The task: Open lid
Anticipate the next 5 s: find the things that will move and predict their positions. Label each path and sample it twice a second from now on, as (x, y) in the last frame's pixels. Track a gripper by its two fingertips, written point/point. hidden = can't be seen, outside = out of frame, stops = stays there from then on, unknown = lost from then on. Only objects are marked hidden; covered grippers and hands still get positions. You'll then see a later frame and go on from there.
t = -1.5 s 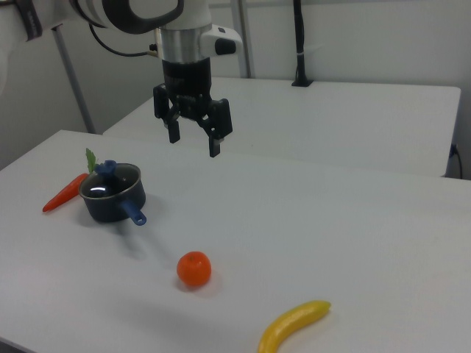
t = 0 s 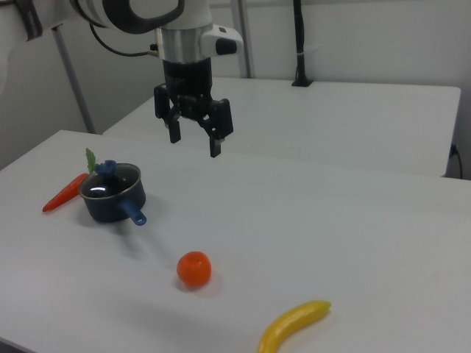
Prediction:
gripper: (216, 155)/(179, 142) (216, 155)/(179, 142) (214, 154)/(178, 142) (211, 153)/(174, 141) (210, 152)/(173, 139) (208, 149)/(171, 136) (204, 148)/(167, 135) (188, 142)/(154, 129) (165, 147)/(138, 134) (145, 155)/(123, 141) (123, 161)/(102, 148)

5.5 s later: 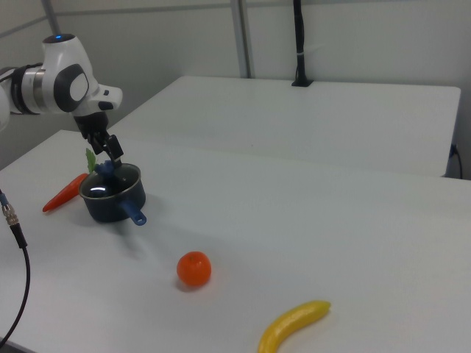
glass lid with blue knob: (110, 180) (110, 180) (110, 180) (109, 179) (108, 175) (107, 170) (120, 166) (165, 175) (210, 201) (215, 210) (220, 220)
gripper: (118, 166)/(101, 154) (115, 170)/(99, 158) (114, 171)/(100, 159) (112, 172)/(101, 163) (112, 172)/(102, 163) (112, 170)/(102, 161) (114, 155)/(104, 147) (176, 161)/(166, 151) (219, 195)/(208, 184) (228, 213)/(218, 202) (228, 216)/(218, 204)

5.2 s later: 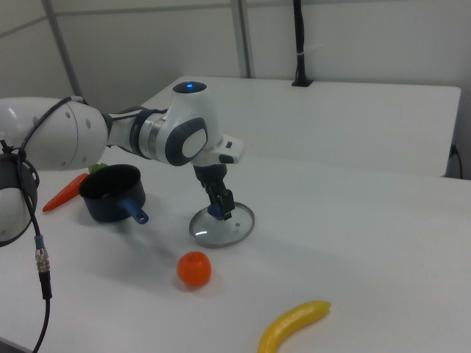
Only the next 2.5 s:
gripper: (229, 218)/(217, 204) (230, 207)/(214, 189) (187, 154)/(163, 139) (163, 157)/(133, 142) (165, 159)/(135, 144) unknown

